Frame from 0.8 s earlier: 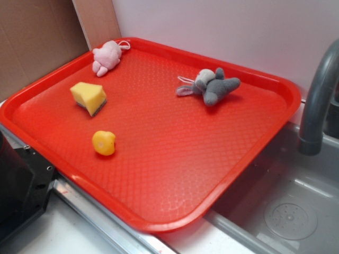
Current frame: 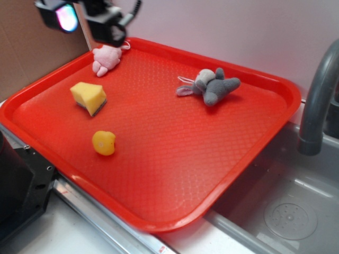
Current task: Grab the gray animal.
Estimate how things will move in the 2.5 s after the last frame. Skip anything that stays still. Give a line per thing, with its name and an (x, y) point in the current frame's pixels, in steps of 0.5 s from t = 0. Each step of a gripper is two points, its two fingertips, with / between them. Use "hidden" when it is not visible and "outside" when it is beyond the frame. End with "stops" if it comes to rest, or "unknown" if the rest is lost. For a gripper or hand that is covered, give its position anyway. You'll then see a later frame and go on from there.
gray plush rabbit: (211, 87) (211, 87) (211, 87) (206, 87) (200, 87) (194, 88)
robot's right gripper: (68, 36)/(106, 47) (102, 42)/(145, 39) (108, 46)/(151, 43) (175, 76)/(216, 70) (205, 88)/(244, 79) (201, 91)/(225, 89)

